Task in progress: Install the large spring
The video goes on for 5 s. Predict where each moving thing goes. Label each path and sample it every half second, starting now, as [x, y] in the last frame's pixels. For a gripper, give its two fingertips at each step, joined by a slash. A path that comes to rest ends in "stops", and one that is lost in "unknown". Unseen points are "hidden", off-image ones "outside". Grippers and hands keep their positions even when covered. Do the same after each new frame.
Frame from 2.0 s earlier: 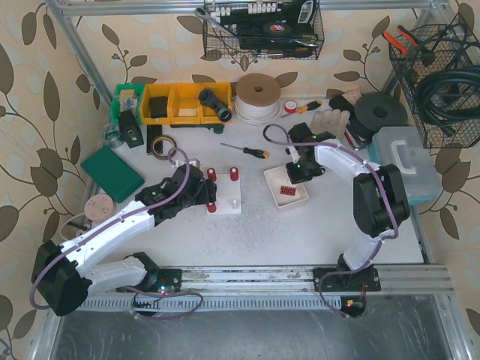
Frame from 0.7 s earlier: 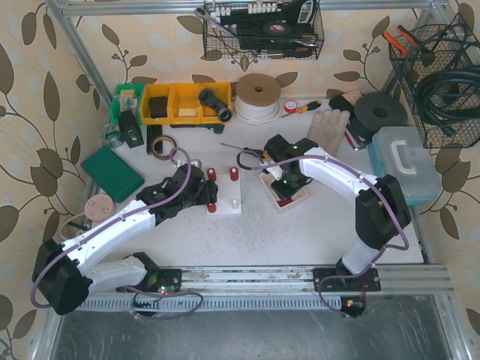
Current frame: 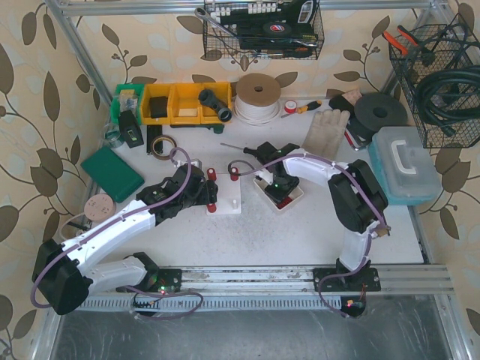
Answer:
large red spring: [283, 202] [286, 200] [287, 200] [287, 200] [287, 200] [285, 197] [278, 199] [277, 199] [278, 199] [283, 200] [285, 190]
robot's right gripper: [276, 202]/[286, 191] [276, 191]/[286, 181] [285, 174]/[302, 168] [298, 190]/[315, 198] [290, 190]/[301, 198] [295, 190]/[297, 190] [291, 179]/[306, 177] [269, 192]/[286, 187] [269, 205]/[286, 199] [278, 202]/[284, 200] [279, 187]/[286, 186]

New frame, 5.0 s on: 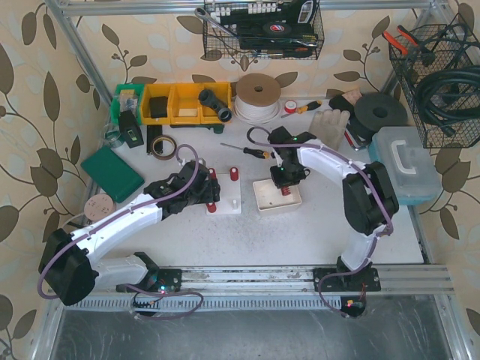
large red spring: [285, 189] [275, 163] [276, 155] [275, 152] [275, 144] [270, 143] [269, 143] [267, 144] [265, 145] [264, 150] [262, 154]
robot's left gripper: [198, 191]/[219, 188] [213, 187]/[232, 185] [239, 172]/[253, 168] [257, 165]/[269, 158] [264, 157]/[276, 150] [261, 157]/[274, 151] [262, 153]/[274, 148] [264, 149]/[272, 145] [265, 148]/[273, 144] [266, 148]/[271, 145] [259, 155]/[265, 153]
robot's right gripper: [279, 186]/[286, 185] [271, 157]/[278, 159] [275, 147]/[279, 152] [277, 143]/[279, 150] [276, 137]/[276, 144] [271, 137]/[271, 143] [271, 136]/[271, 143] [272, 135]/[271, 142] [271, 134]/[270, 141] [271, 135]/[270, 142] [273, 141]/[278, 157]

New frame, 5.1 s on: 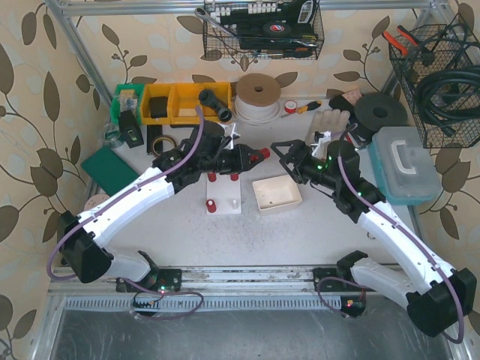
large red spring: [262, 155] [247, 170] [233, 180] [221, 184] hidden hidden [230, 199] stops
robot's left gripper: [256, 160]/[262, 158] [238, 178]/[246, 177] [226, 184]/[234, 183] [214, 187]/[222, 187] [209, 193]/[218, 192] [221, 200]/[230, 200] [227, 201]/[236, 201] stops
robot's right gripper: [273, 146]/[280, 160] [275, 163]/[294, 166] [270, 177]/[292, 177] [276, 176]/[297, 177] [276, 178]/[296, 180] stops

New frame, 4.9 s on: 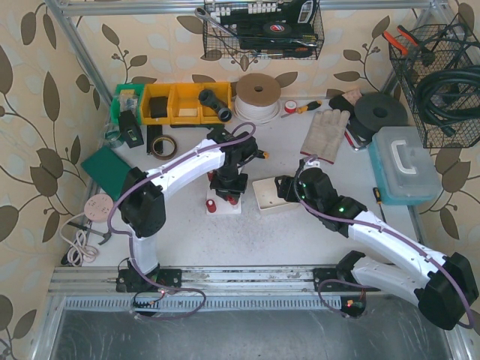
robot's left gripper: [228, 200]/[237, 201] [229, 201]/[238, 202] [230, 202]/[238, 203] [230, 202]/[239, 204] [230, 199]/[241, 201] [228, 187]/[242, 190] [183, 168]/[206, 167] [144, 176]/[168, 173] [136, 176]/[159, 174] [140, 172]/[162, 171] [136, 174]/[158, 172]
robot's right gripper: [277, 179]/[296, 181] [277, 179]/[296, 181] [277, 179]/[296, 181] [276, 180]/[295, 182] [276, 180]/[295, 182] [277, 178]/[298, 181] [293, 164]/[323, 167] [329, 160]/[360, 162] [324, 166]/[353, 167] [319, 162]/[349, 161] [323, 167]/[351, 165]

